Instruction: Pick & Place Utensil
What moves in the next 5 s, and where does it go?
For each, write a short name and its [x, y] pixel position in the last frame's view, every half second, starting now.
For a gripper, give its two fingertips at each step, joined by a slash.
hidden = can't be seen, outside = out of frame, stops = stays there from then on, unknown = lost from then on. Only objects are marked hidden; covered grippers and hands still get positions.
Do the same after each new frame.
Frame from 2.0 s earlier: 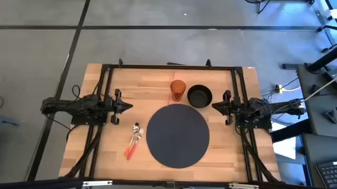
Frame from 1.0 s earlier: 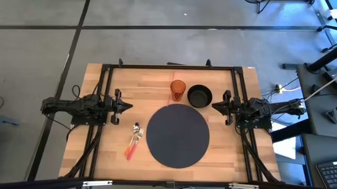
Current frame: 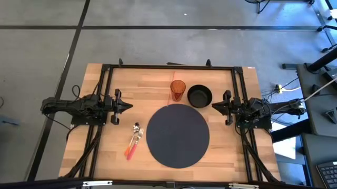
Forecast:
robot's left gripper: [133, 106]/[133, 106] [133, 106]/[133, 106] [133, 106]/[133, 106] [133, 106]/[133, 106] [133, 106]/[133, 106] [133, 106]/[133, 106] [133, 106]/[133, 106] [133, 106]/[133, 106] [133, 106]/[133, 106] [128, 91]/[128, 91] [131, 92]/[131, 92]

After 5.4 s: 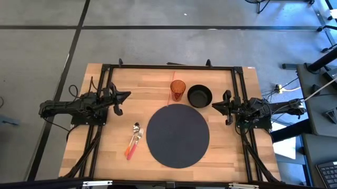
robot's right gripper: [212, 106]/[212, 105] [212, 106]/[212, 105] [212, 106]/[212, 105] [212, 106]/[212, 105] [212, 106]/[212, 105] [212, 106]/[212, 105] [212, 106]/[212, 105] [215, 103]/[215, 102] [209, 98]/[209, 96] [209, 105]/[209, 104] [204, 102]/[204, 102]

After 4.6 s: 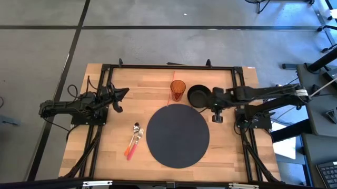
black bowl: [200, 96] [200, 96] [200, 96] [200, 96] [199, 97] [197, 99] [196, 101] [190, 111] [185, 120] [180, 126] [177, 131]
robot's right gripper: [208, 108]/[208, 107] [203, 103]/[203, 102] [199, 106]/[200, 100] [197, 109]/[198, 101] [198, 109]/[199, 105] [200, 106]/[200, 106] [195, 116]/[195, 116] [190, 129]/[190, 128] [178, 140]/[178, 139] [177, 143]/[177, 143] [179, 147]/[179, 146]

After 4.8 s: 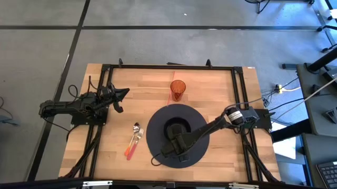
robot's right gripper: [179, 145]/[179, 144] [180, 148]/[180, 147] [181, 151]/[180, 147] [173, 151]/[171, 146] [170, 153]/[170, 153] [192, 135]/[191, 135] [197, 124]/[197, 124] [198, 113]/[198, 113] [206, 105]/[206, 105] [207, 111]/[207, 110] [207, 111]/[207, 111]

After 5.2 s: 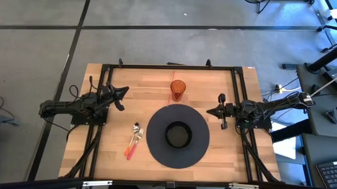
robot's right gripper: [207, 111]/[207, 111] [207, 109]/[207, 109] [207, 109]/[207, 109] [207, 110]/[207, 109] [204, 109]/[204, 109] [187, 105]/[188, 103] [180, 103]/[180, 95] [179, 100]/[179, 92] [178, 97]/[178, 90] [178, 96]/[179, 89] [178, 94]/[179, 91]

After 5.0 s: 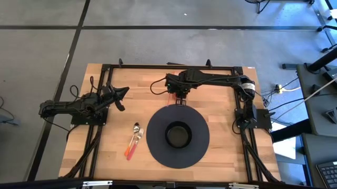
orange translucent cup: [179, 91] [181, 94] [184, 98] [199, 111] [216, 118] [216, 125] [211, 129] [209, 130] stops
robot's right gripper: [178, 94]/[179, 91] [183, 92]/[183, 92] [186, 102]/[186, 101] [201, 114]/[201, 113] [218, 125]/[218, 125] [216, 132]/[216, 132] [209, 137]/[209, 136] [206, 139]/[206, 138] [207, 141]/[207, 136] [206, 140]/[205, 134] [195, 123]/[195, 123]

